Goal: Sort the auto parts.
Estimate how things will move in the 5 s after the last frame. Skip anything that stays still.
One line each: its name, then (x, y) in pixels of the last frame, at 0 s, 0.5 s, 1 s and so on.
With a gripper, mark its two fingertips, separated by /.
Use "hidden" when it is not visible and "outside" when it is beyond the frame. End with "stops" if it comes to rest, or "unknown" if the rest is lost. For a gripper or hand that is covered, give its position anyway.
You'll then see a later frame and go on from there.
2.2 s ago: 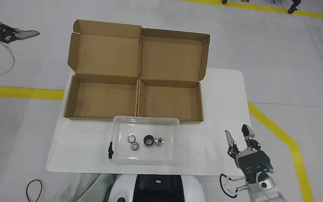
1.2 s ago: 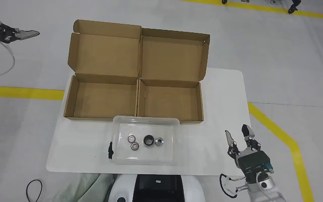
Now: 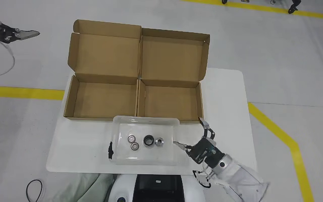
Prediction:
dark hollow metal cylinder: (149, 141) (149, 141) (149, 141) (149, 141) (149, 141) (149, 141) (149, 141) (143, 137) (138, 132) (135, 116) (135, 94)
robot's right gripper: (173, 145)/(199, 117) (162, 144)/(183, 114) (162, 144)/(183, 114) (159, 147)/(178, 116) (145, 159)/(151, 124) (146, 155)/(147, 132) (148, 155)/(149, 133) (147, 149)/(147, 137) (139, 143)/(141, 130) (128, 130)/(133, 115) (127, 105)/(134, 87)

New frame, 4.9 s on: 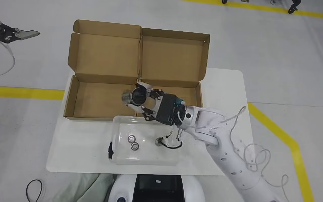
dark hollow metal cylinder: (134, 96) (139, 85) (147, 75) (151, 86) (153, 96) (154, 97) (154, 97) hidden hidden (157, 100) (157, 100)
robot's right gripper: (127, 108)/(134, 90) (129, 100)/(136, 80) (139, 88)/(148, 66) (139, 96)/(147, 80) (145, 103)/(152, 93) (146, 104)/(152, 94) (148, 101)/(155, 93) (147, 101)/(154, 93) (143, 104)/(158, 87) (141, 113)/(161, 87) (138, 122)/(156, 92)

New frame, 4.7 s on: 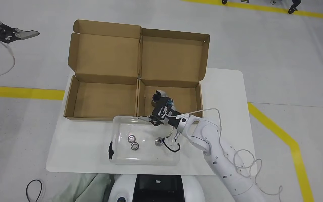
robot's right gripper: (139, 121)/(157, 91) (138, 122)/(156, 92) (138, 122)/(156, 92) (138, 122)/(156, 92) (138, 122)/(156, 92) (138, 122)/(156, 92) (141, 140)/(152, 105) (151, 154)/(157, 124) (156, 155)/(160, 129) (157, 156)/(159, 133) (157, 153)/(158, 138)

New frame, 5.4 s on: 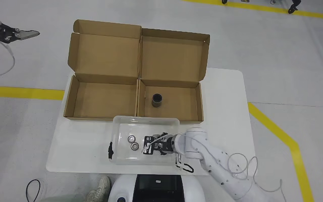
silver metal cylinder: hidden (137, 136) (134, 114) (134, 85) (151, 55) (161, 46) (153, 71) (146, 89) (152, 96) hidden hidden
robot's right gripper: (155, 147)/(155, 143) (138, 144)/(139, 139) (130, 120)/(131, 114) (129, 92)/(131, 85) (150, 62)/(151, 53) (160, 55)/(162, 45) (152, 78)/(153, 71) (142, 95)/(144, 90) (149, 101)/(151, 97) (168, 103)/(170, 99) (169, 106)/(171, 103)

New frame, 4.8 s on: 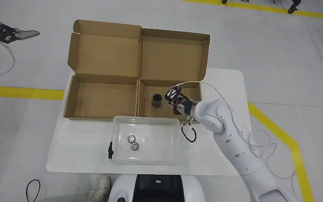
robot's right gripper: (169, 105)/(171, 102) (168, 106)/(170, 104) (164, 107)/(169, 100) (158, 103)/(165, 92) (138, 131)/(144, 115) (132, 140)/(138, 125) (132, 140)/(138, 125) (130, 152)/(135, 134) (128, 152)/(133, 132) (126, 150)/(132, 132) (128, 142)/(129, 139)

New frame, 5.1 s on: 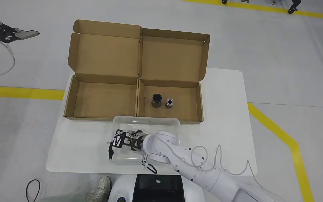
small roller bearing: hidden hidden (131, 128) (129, 120) (120, 101) (122, 82) (123, 85) (124, 93) hidden hidden hidden
robot's right gripper: (129, 141)/(129, 138) (125, 137)/(126, 134) (128, 132)/(129, 129) (126, 124)/(128, 121) (116, 107)/(118, 103) (119, 89)/(121, 84) (122, 82)/(124, 77) (120, 98)/(122, 94) (116, 111)/(117, 108) (112, 108)/(113, 105) (111, 106)/(113, 102)

